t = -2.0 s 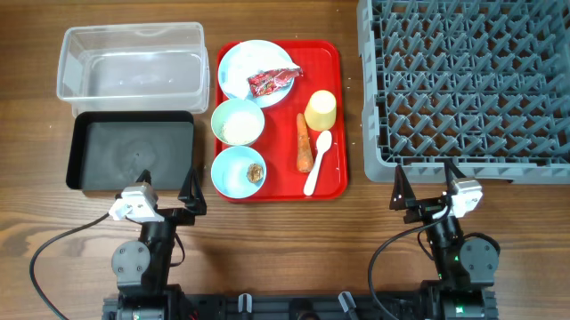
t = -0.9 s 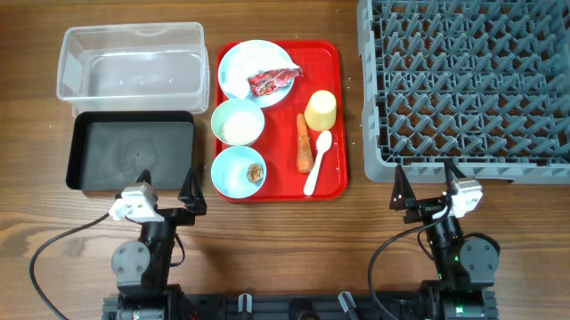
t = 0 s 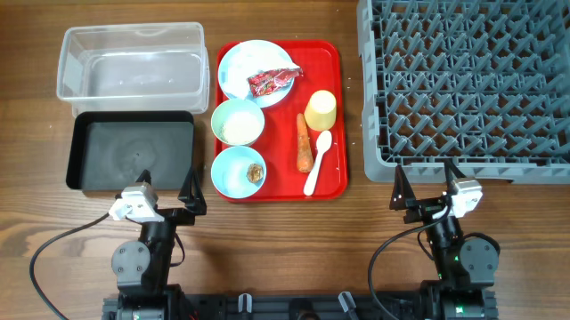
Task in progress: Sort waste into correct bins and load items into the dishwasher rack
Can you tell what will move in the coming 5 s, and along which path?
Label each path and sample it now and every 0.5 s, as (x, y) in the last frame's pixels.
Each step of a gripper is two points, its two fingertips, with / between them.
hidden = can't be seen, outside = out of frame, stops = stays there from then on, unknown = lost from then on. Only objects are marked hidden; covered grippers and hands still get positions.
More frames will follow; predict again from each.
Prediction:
robot's left gripper: (149, 171)/(192, 168) (149, 171)/(192, 168) (152, 169)/(195, 168) (131, 151)/(182, 151) (129, 122)/(181, 114) (184, 103)/(229, 97) (229, 101)/(271, 100) (250, 132)/(280, 133) (262, 122)/(277, 122) (265, 123)/(268, 123) (262, 130)/(262, 130)
robot's right gripper: (400, 162)/(445, 158) (400, 162)/(445, 158) (404, 158)/(449, 153) (411, 140)/(468, 124) (397, 101)/(449, 78) (383, 97)/(428, 82) (382, 97)/(426, 84) (383, 98)/(424, 86) stops

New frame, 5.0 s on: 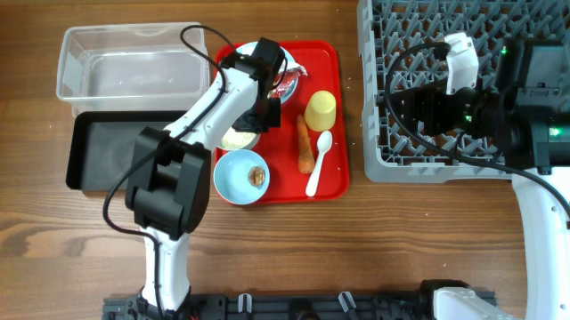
green bowl: (236, 127) (235, 118) (181, 135) (126, 153) (114, 142) (107, 131) (96, 127) (90, 124) (90, 124) (135, 114) (232, 103)
white rice: (237, 132) (235, 124) (178, 141) (121, 159) (109, 159) (106, 164) stops
robot's left gripper: (262, 130)/(262, 130) (262, 113)/(262, 113) (173, 113)/(174, 113) (137, 132)/(137, 132) (109, 121)/(109, 121) (103, 116)/(103, 116) (90, 111)/(90, 111) (76, 109)/(76, 109) (77, 109)/(77, 109) (122, 91)/(122, 91) (273, 108)/(273, 108)

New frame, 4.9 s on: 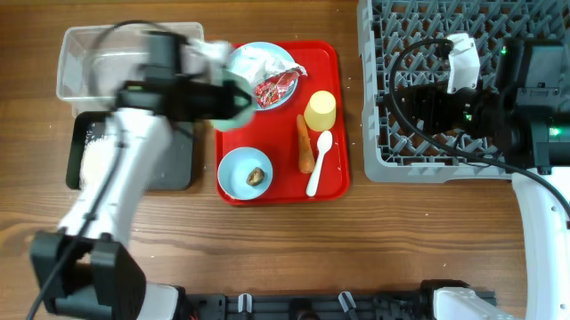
green bowl: (232, 103) hidden hidden hidden (257, 127) (262, 126) (266, 127) (271, 128) stops
blue bowl: (245, 173) (245, 173) (245, 175) (245, 175) (246, 175) (243, 172) (205, 155) (166, 138) (141, 127) (131, 122) (139, 108)
brown food scrap: (256, 177) (256, 177) (255, 179) (255, 179) (256, 179) (252, 177) (209, 161) (166, 146) (141, 137) hidden (117, 143)
robot's left gripper: (254, 101)/(254, 101) (276, 130)/(278, 130) (260, 131)/(285, 141) (269, 167)/(287, 168) (268, 169)/(277, 170) (274, 165)/(275, 165) (271, 148)/(271, 148) (194, 115)/(194, 115) (140, 114)/(140, 114) (116, 107)/(116, 107) (119, 100)/(119, 100)

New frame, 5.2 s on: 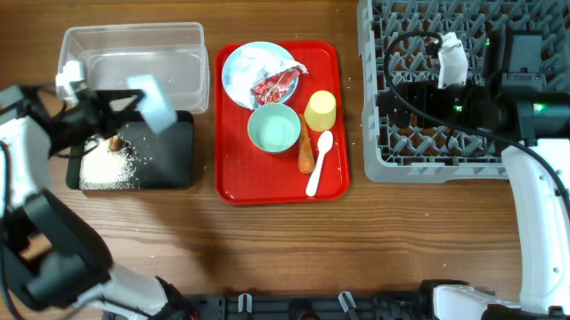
blue bowl: (153, 103) (213, 149) (241, 164) (241, 171) stops
orange carrot: (305, 144) (305, 144) (305, 144) (305, 144) (305, 144) (305, 144) (305, 144) (304, 142) (302, 136) (252, 120) (150, 132)
robot's left gripper: (147, 94)/(147, 94) (243, 150)/(243, 150) (265, 165)/(265, 165) (261, 167)/(274, 170) (264, 153)/(297, 161) (288, 162)/(319, 166) (296, 167)/(324, 170) (295, 159)/(312, 160) (298, 154)/(306, 155) (256, 120)/(266, 119) (131, 154)/(141, 149)

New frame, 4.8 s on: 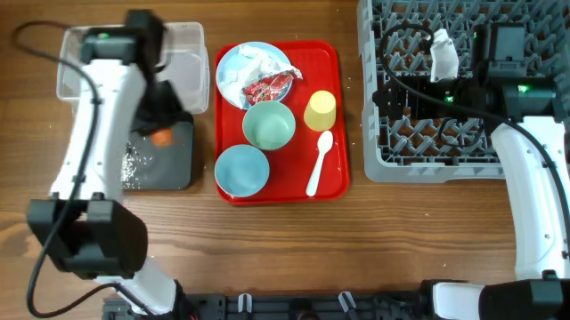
orange carrot: (159, 119) (132, 159) (136, 159) stops
yellow cup: (321, 110) (321, 110) (321, 110) (321, 110) (324, 108) (328, 106) (375, 113) (433, 134) (420, 146) stops
robot's left gripper: (156, 132)/(167, 128) (136, 176)/(145, 171) (131, 179)/(158, 160) (118, 142)/(148, 116) (117, 144)/(150, 114) (116, 144)/(151, 114) (115, 145)/(152, 113) (115, 144)/(151, 112) (120, 139)/(157, 108) (200, 64)/(250, 60) (242, 65)/(278, 78)
robot's right gripper: (373, 98)/(413, 96) (373, 98)/(412, 96) (348, 72)/(388, 62) (293, 103)/(332, 93) (306, 111)/(339, 104) (311, 102)/(332, 99) (387, 75)/(416, 77) (428, 116)/(453, 125) (417, 87)/(464, 102) (397, 83)/(445, 91) (396, 87)/(444, 95)

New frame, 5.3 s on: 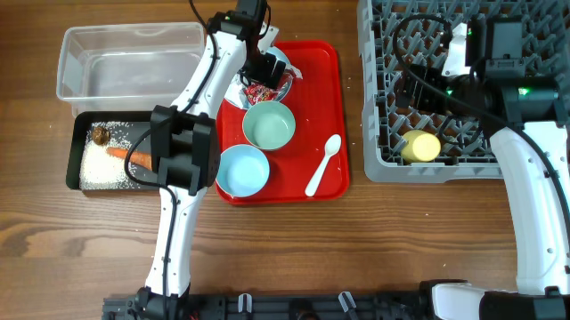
large crumpled white napkin: (242, 78) (237, 70) (232, 62) (154, 68) (135, 71) (131, 74) stops
red foil wrapper: (267, 87) (268, 86) (268, 85) (268, 85) (268, 85) (268, 85) (270, 85) (248, 72) (227, 62) (212, 68) (197, 74)
robot's left gripper: (244, 69)/(277, 82) (263, 80)/(263, 80) (247, 37)/(247, 37) (141, 22)/(168, 16) (158, 25)/(200, 19) (256, 52)/(288, 71) (257, 61)/(287, 79) (270, 77)/(270, 77) (199, 21)/(200, 21) (125, 52)/(165, 37) (128, 40)/(170, 21)

